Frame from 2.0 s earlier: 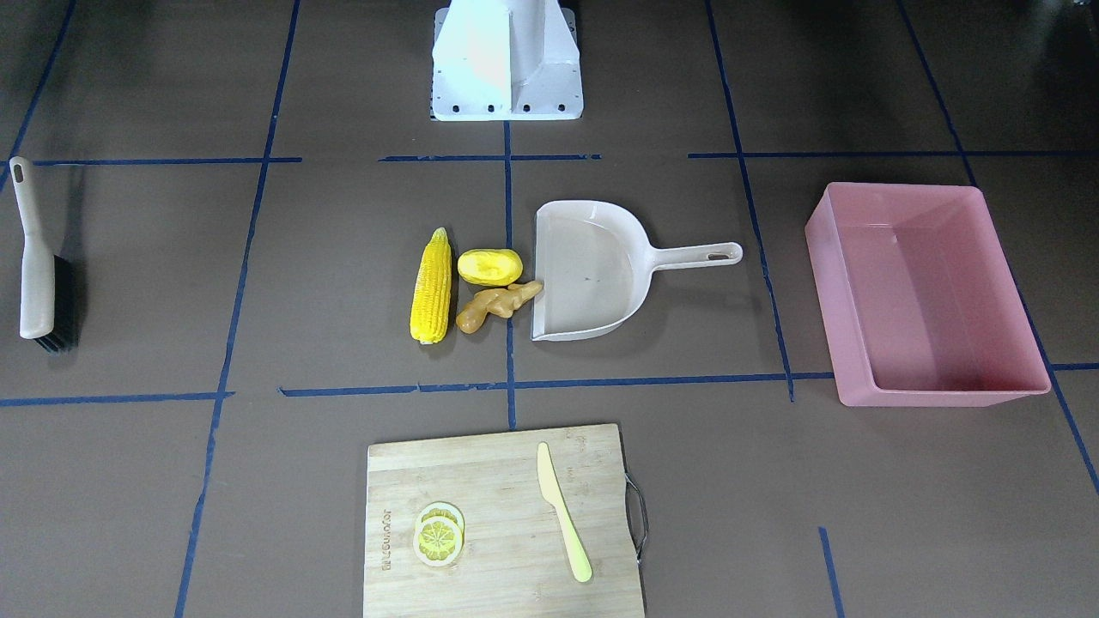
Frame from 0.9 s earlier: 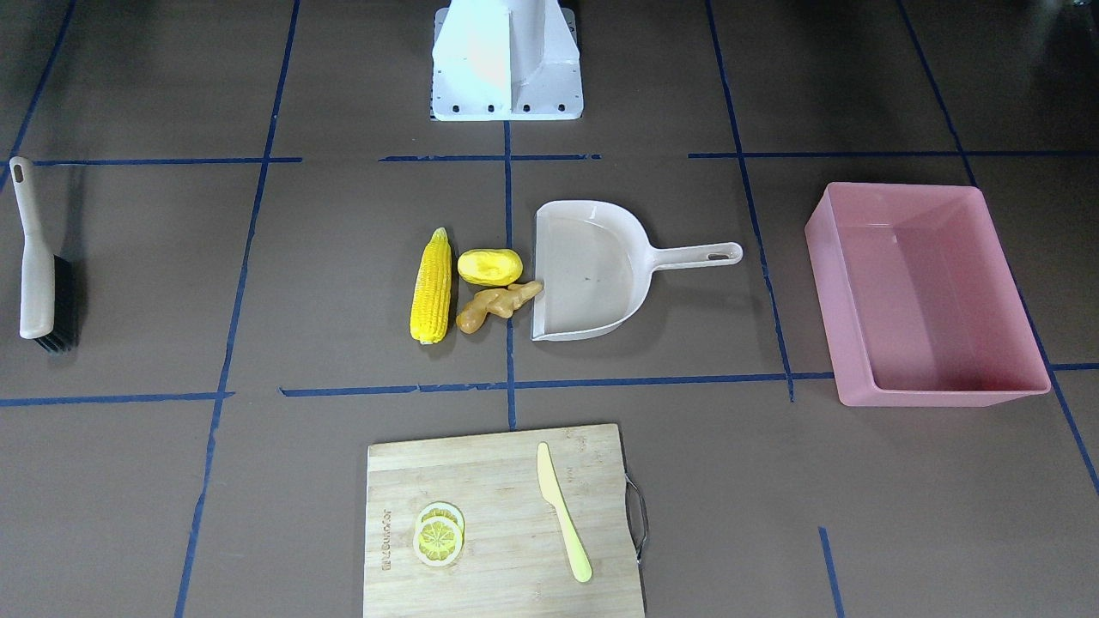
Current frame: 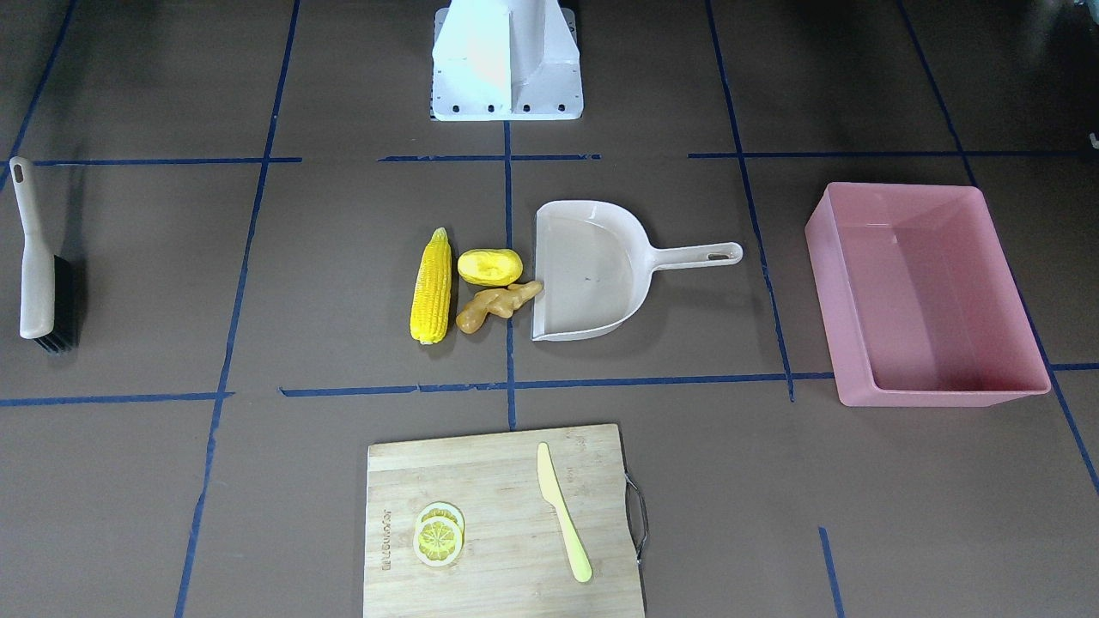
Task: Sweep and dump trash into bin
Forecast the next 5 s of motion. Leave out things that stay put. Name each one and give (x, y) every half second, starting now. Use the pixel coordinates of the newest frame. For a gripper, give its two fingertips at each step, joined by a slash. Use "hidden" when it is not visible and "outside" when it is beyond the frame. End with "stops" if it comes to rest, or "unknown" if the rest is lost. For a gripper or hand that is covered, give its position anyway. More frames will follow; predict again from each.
white hand brush with black bristles: (41, 271) (41, 271) (41, 271) (41, 271) (43, 271) (48, 270) (54, 269) (82, 259) (110, 248) (136, 242) (159, 242)
robot's left gripper: outside/(1085, 156) (1033, 180)/(966, 157) (933, 206)/(872, 169) (862, 216)/(807, 174) (835, 215)/(782, 170) (830, 211)/(778, 165) (812, 207)/(763, 161) (754, 202)/(712, 153) (712, 226)/(686, 174) (709, 265)/(693, 211) (703, 277)/(690, 222)
robot's right gripper: outside outside outside (14, 186)/outside (40, 190)/outside (56, 201)/outside (62, 203)/(44, 207) (96, 191)/(78, 195) (133, 178)/(116, 182) (146, 173)/(128, 177) (172, 174)/(155, 178)

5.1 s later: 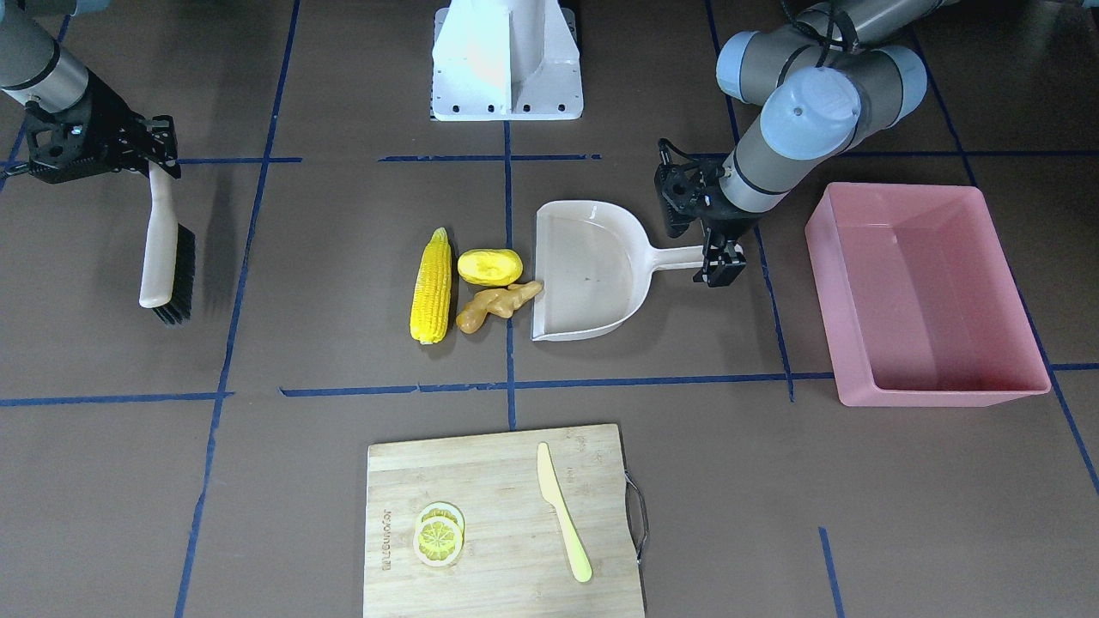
white hand brush with black bristles: (165, 242) (206, 237) (245, 234) (279, 235) (313, 236) (344, 237) (358, 240) (373, 243) (387, 246) (400, 249) (432, 251)
yellow corn cob: (431, 288) (431, 288) (431, 288) (431, 288) (431, 288) (431, 288) (431, 288) (431, 288) (433, 288) (434, 288) (456, 293)
robot's left gripper: (699, 279)/(687, 224) (689, 287)/(679, 232) (686, 292)/(676, 237) (685, 292)/(675, 237) (683, 289)/(674, 239) (679, 277)/(674, 250) (677, 271)/(673, 252) stops
robot's right gripper: (181, 175)/(164, 179) (216, 173)/(200, 177) (269, 168)/(253, 171) (338, 173)/(321, 173) (354, 172)/(337, 172) (361, 169)/(344, 170) (367, 169)/(351, 169) (390, 177)/(374, 177) (399, 180)/(382, 180) (416, 181)/(400, 181) (449, 186)/(432, 186)

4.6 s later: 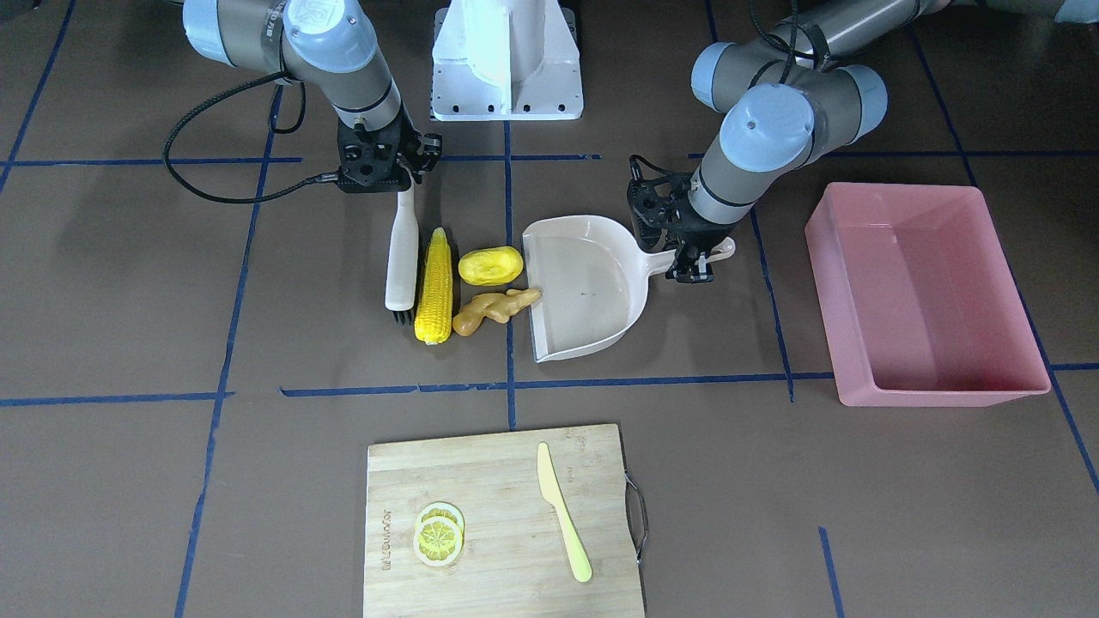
white hand brush with black bristles: (402, 249) (435, 251) (469, 253) (486, 254) (482, 254) (474, 254) (440, 253) (407, 252) (436, 263) (468, 272) (499, 277)
yellow corn cob: (434, 288) (459, 293) (483, 298) (494, 299) (489, 297) (483, 295) (479, 294) (475, 294) (475, 294) (496, 295) (526, 298)
yellow oval potato: (491, 266) (507, 260) (523, 254) (537, 251) (546, 251) (555, 251) (555, 251) (555, 251) (555, 251) (556, 252) (572, 252)
tan ginger root: (495, 309) (512, 308) (529, 306) (539, 305) (537, 304) (536, 304) (536, 304) (536, 304) (536, 304) (545, 307) (572, 304)
robot's right gripper: (420, 181)/(403, 182) (452, 186)/(436, 187) (483, 188)/(467, 188) (514, 184)/(497, 185) (528, 184)/(511, 184) (496, 179)/(479, 178) (436, 180)/(420, 176) (434, 183)/(418, 179) (465, 197)/(449, 194) (498, 205)/(482, 203) (525, 211)/(509, 209)

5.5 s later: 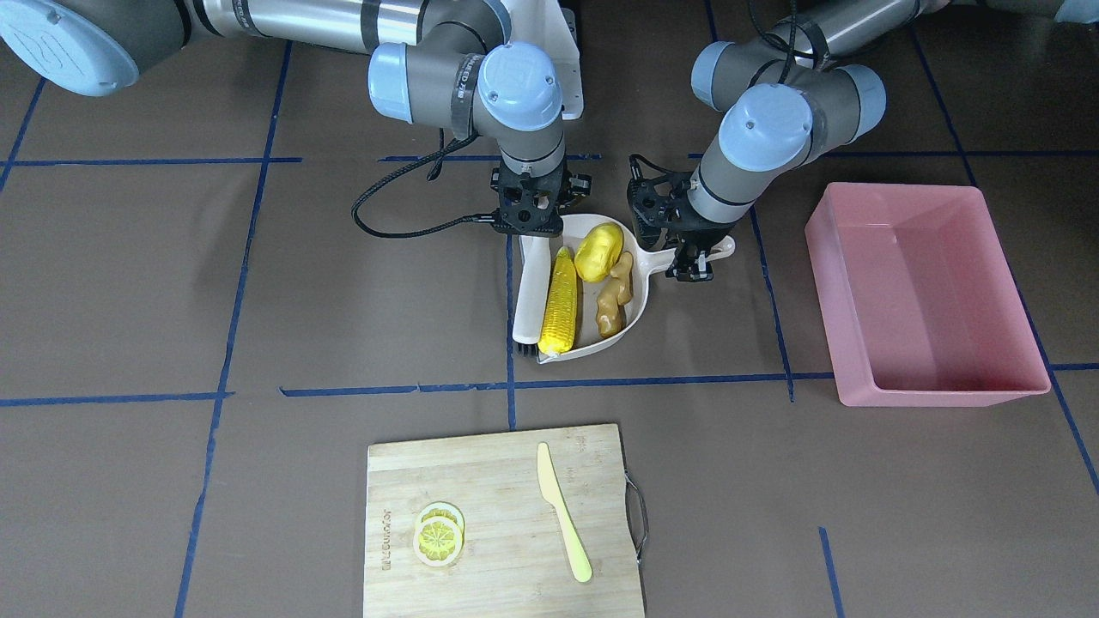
white hand brush with black bristles: (532, 282) (529, 282) (526, 283) (524, 283) (525, 282) (524, 278) (496, 267) (459, 254) (395, 246) (337, 264) (288, 282)
white dustpan: (598, 283) (598, 283) (599, 282) (599, 282) (599, 282) (601, 280) (598, 275) (596, 271) (602, 270) (699, 277) (830, 291)
yellow corn cob: (560, 302) (561, 299) (562, 295) (563, 292) (562, 294) (563, 290) (558, 287) (555, 283) (570, 283) (676, 289) (815, 299)
yellow oval potato: (599, 251) (597, 246) (596, 242) (592, 239) (580, 240) (583, 239) (579, 233) (576, 228) (585, 225) (672, 232) (792, 243)
tan ginger root: (613, 295) (611, 296) (608, 296) (606, 297) (606, 297) (608, 295) (605, 292) (604, 288) (618, 287) (724, 285) (859, 287)
robot's left gripper: (672, 274)/(668, 255) (671, 274)/(667, 255) (672, 273)/(668, 254) (674, 273)/(669, 254) (675, 273)/(670, 254) (676, 273)/(672, 255) (672, 267)/(668, 248) (668, 264)/(664, 245) (684, 257)/(678, 237) (769, 248)/(758, 228) (907, 247)/(890, 227)
robot's right gripper: (556, 213)/(540, 212) (567, 202)/(551, 201) (560, 201)/(544, 200) (550, 209)/(533, 207) (552, 205)/(535, 204) (552, 200)/(535, 198) (546, 199)/(528, 197) (488, 179)/(471, 176) (432, 172)/(415, 170) (380, 191)/(363, 187) (329, 211)/(312, 207)

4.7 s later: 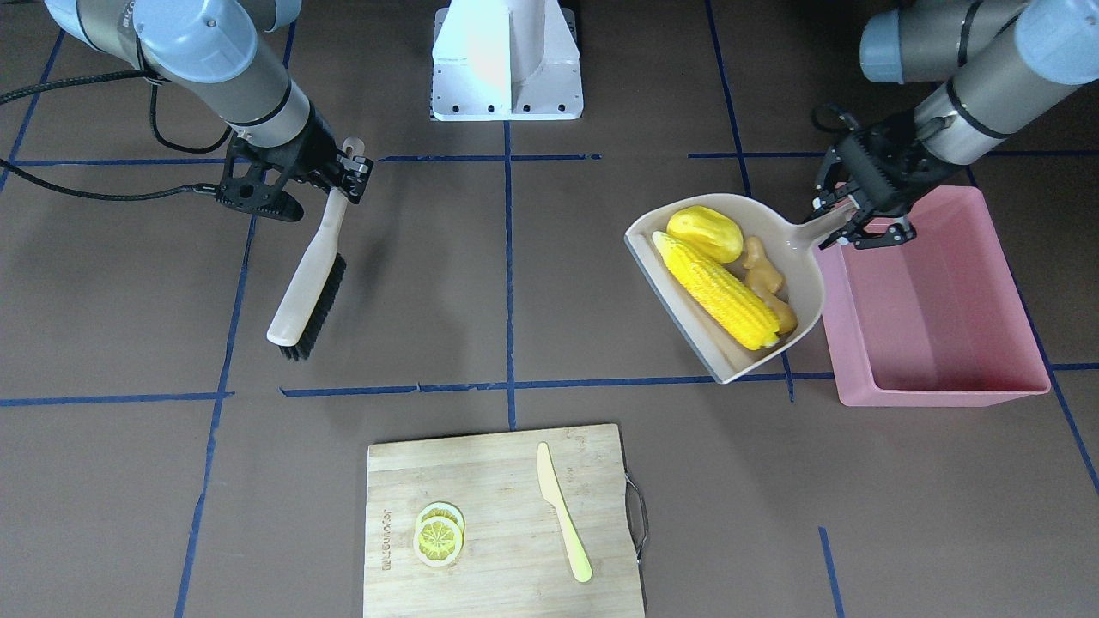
white hand brush with black bristles: (314, 271) (277, 287) (268, 292) (266, 294) (265, 294) (262, 295) (252, 296) (231, 291) (199, 283) (192, 280) (186, 278)
white dustpan: (737, 280) (880, 295) (967, 294) (1027, 288) (1053, 276) (1058, 267) (1047, 270) (995, 280) (850, 283) (761, 272) (671, 261)
yellow corn cob: (718, 292) (867, 302) (956, 302) (1006, 293) (981, 289) (916, 312) (871, 345) stops
yellow oval potato: (706, 235) (838, 246) (923, 250) (985, 245) (1001, 239) (939, 232) (855, 229) (853, 232) hidden hidden hidden
tan ginger root: (766, 285) (910, 288) (1003, 288) (1065, 277) (1065, 268) (980, 266) (877, 270) (877, 270) hidden hidden hidden
robot's left gripper: (820, 246)/(807, 226) (965, 247)/(946, 227) (1064, 239)/(1041, 221) outside outside outside outside outside (958, 262)/(947, 239) (787, 257)/(784, 236) (715, 257)/(711, 237)
robot's right gripper: (359, 200)/(342, 196) (320, 215)/(302, 212) (312, 220)/(294, 217) (311, 221)/(294, 218) (310, 222)/(293, 218) (308, 222)/(291, 218) (302, 225)/(285, 221) (283, 219)/(265, 215) (245, 209)/(227, 206) (226, 202)/(207, 199) (227, 202)/(208, 199)

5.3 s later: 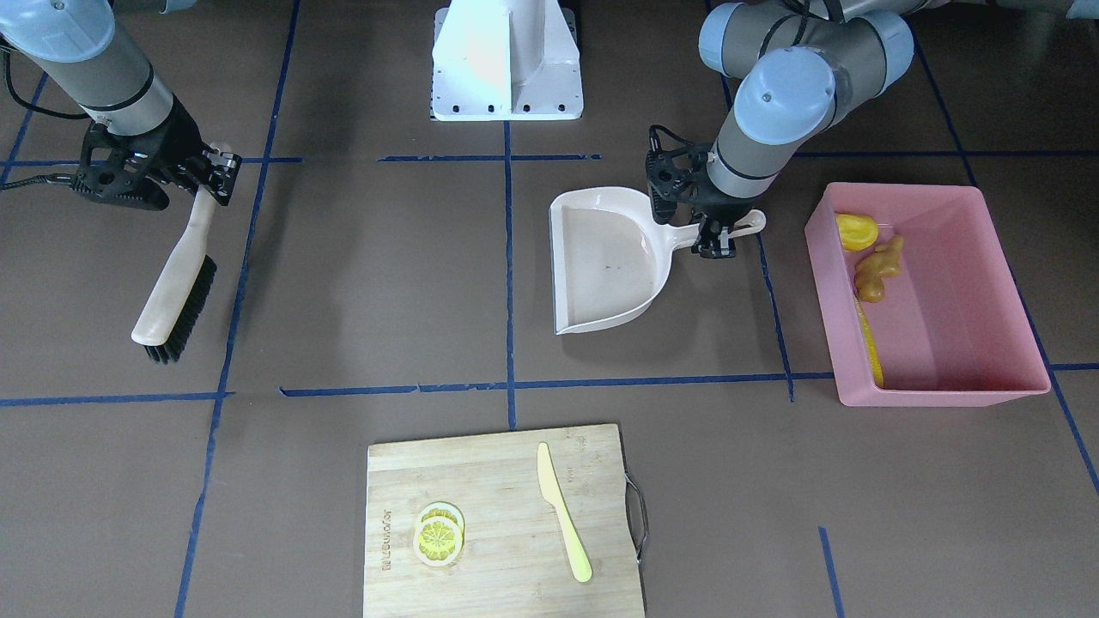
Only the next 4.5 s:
white hand brush with black bristles: (182, 276) (155, 267) (128, 257) (101, 247) (87, 249) (75, 253) (66, 256) (67, 257) (76, 257) (84, 256)
robot's left gripper: (699, 250)/(695, 231) (680, 243)/(677, 223) (682, 253)/(675, 210) (741, 283)/(722, 227) (879, 315)/(837, 259) (915, 320)/(866, 264) (951, 325)/(896, 270) (956, 325)/(900, 270) (958, 326)/(902, 271) (971, 327)/(912, 272)
robot's right gripper: (227, 202)/(208, 199) (221, 202)/(203, 199) (185, 192)/(166, 190) (137, 177)/(118, 175) (110, 181)/(91, 179) (101, 186)/(83, 185) (102, 186)/(84, 184) (100, 189)/(82, 187) (107, 190)/(72, 186) (105, 191)/(48, 183)

